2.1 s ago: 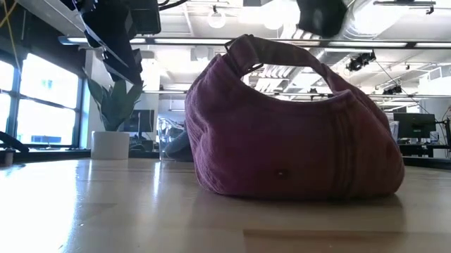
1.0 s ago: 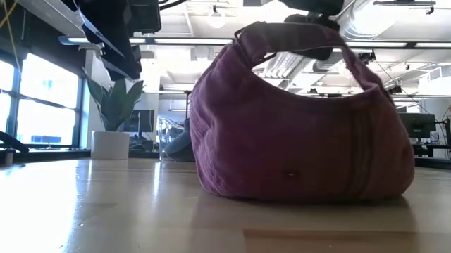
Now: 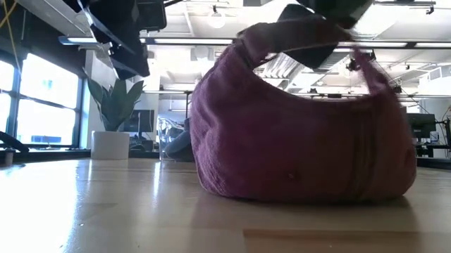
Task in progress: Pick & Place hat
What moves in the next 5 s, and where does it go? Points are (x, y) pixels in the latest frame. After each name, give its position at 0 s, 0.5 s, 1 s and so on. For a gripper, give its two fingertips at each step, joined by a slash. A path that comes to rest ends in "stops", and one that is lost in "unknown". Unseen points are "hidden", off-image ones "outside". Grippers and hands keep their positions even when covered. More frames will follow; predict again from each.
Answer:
maroon baseball cap: (302, 127) (302, 128) (305, 128) (324, 130) (350, 154) (356, 160) (359, 160) (324, 157) (316, 158) (306, 156) (283, 144)
robot's left gripper: (147, 72)/(141, 52) (150, 67)/(144, 46) (144, 67)/(138, 44) (158, 60)/(151, 37) (156, 60)/(150, 37) (156, 60)/(151, 37) (163, 59)/(157, 37) (165, 44)/(160, 19) (165, 53)/(162, 31) (213, 21)/outside (242, 78)/(253, 52)
robot's right gripper: (325, 5)/(322, 10) outside (327, 34)/(306, 57) outside (313, 169)/(315, 171) (324, 100)/(333, 113) (349, 174)/(349, 175) (287, 52)/(287, 53) outside (348, 146)/(354, 150) (315, 125)/(316, 125)

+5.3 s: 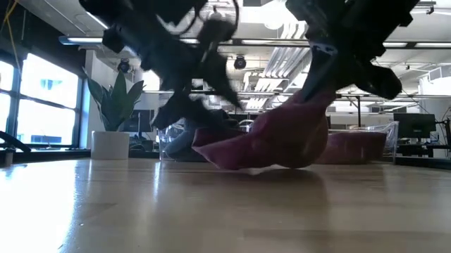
maroon baseball cap: (269, 136) (257, 140) (245, 144) (233, 148) (234, 149) (302, 154) (319, 155) (319, 155) (319, 155) (345, 121) (312, 76)
robot's left gripper: (228, 129)/(242, 111) (175, 153)/(191, 146) (218, 116)/(233, 105) (185, 144)/(200, 143) (221, 92)/(235, 75) (346, 89)/(363, 59) (271, 59)/(283, 40) (199, 86)/(198, 66) (172, 84)/(171, 66) (204, 57)/(210, 35) outside
robot's right gripper: (303, 104)/(305, 105) (312, 90)/(314, 92) (326, 116)/(330, 120) (433, 142)/(434, 148) (330, 54)/(337, 76) outside outside (384, 101)/(351, 108) (355, 160)/(326, 153) (375, 105)/(367, 109) outside

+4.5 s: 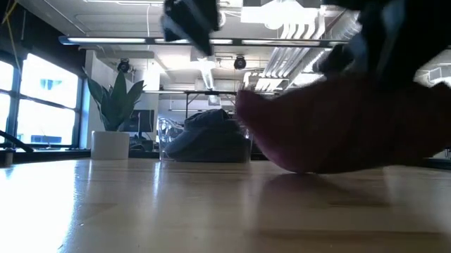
maroon baseball cap: (345, 121) (312, 76) (278, 32) (300, 123) (324, 141) (324, 141) (322, 134) (310, 44) (330, 59) (334, 79) (332, 91)
robot's left gripper: (204, 57)/(210, 35) outside outside outside outside outside outside outside outside (210, 31)/(210, 20) (201, 40)/(200, 31)
robot's right gripper: (375, 105)/(367, 109) outside outside (285, 23)/(283, 38) (322, 63)/(322, 97) (321, 55)/(322, 107) (297, 87)/(297, 128) outside (301, 24)/(301, 25) (320, 68)/(320, 68) (320, 67)/(320, 68)

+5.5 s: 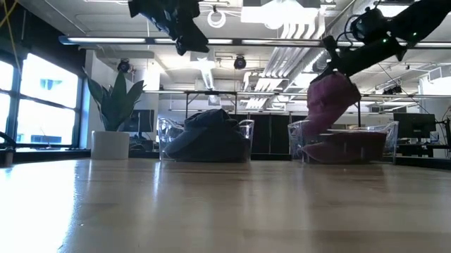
maroon baseball cap: (330, 102) (334, 113) (338, 124) (338, 124) (340, 127) (341, 129) (341, 131) (342, 131) (343, 134) (344, 136) (344, 140)
robot's left gripper: (209, 50)/(208, 42) (214, 51)/(213, 42) (213, 51)/(213, 42) (215, 50)/(215, 41) (215, 50)/(215, 40) (217, 48)/(217, 38) (212, 54)/(213, 45) (215, 52)/(216, 43) stops
robot's right gripper: (311, 83)/(311, 83) (324, 107)/(325, 107) (329, 97)/(337, 102) (351, 94)/(353, 96) (374, 125)/(374, 125) (313, 83)/(313, 83) (343, 123)/(343, 123) (353, 128)/(353, 128) (336, 109)/(336, 109) (351, 132)/(351, 132) (373, 122)/(373, 122)

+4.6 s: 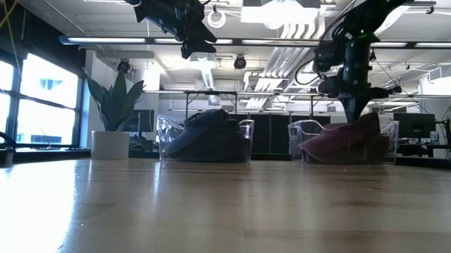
robot's left gripper: (216, 50)/(217, 41) (216, 50)/(217, 41) (216, 50)/(217, 41) (216, 50)/(217, 41) (216, 48)/(217, 37) (218, 49)/(220, 38) (232, 32)/(236, 19) (242, 23)/(248, 8) (235, 25)/(241, 11) (205, 23)/(211, 11) (187, 16)/(193, 2)
robot's right gripper: (353, 125)/(353, 125) (370, 129)/(370, 129) (366, 129)/(366, 129) (351, 126)/(352, 126) (350, 113)/(350, 113) (314, 34)/(314, 34) (350, 14)/(350, 14) (376, 28)/(376, 28) (359, 60)/(359, 60) (360, 60)/(359, 61) (344, 68)/(344, 69)

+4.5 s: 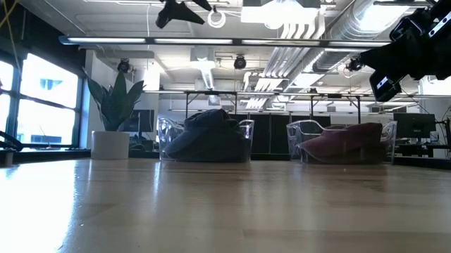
robot's left gripper: (205, 23)/(211, 11) (187, 16)/(193, 2) (188, 24)/(191, 9) (166, 7)/outside (124, 20)/(118, 5) (123, 65)/(117, 54) (119, 68)/(109, 60) (119, 69)/(109, 61) (119, 69)/(109, 61) (118, 79)/(111, 74) (115, 81)/(115, 81)
robot's right gripper: (360, 60)/(359, 61) (344, 68)/(344, 69) stops

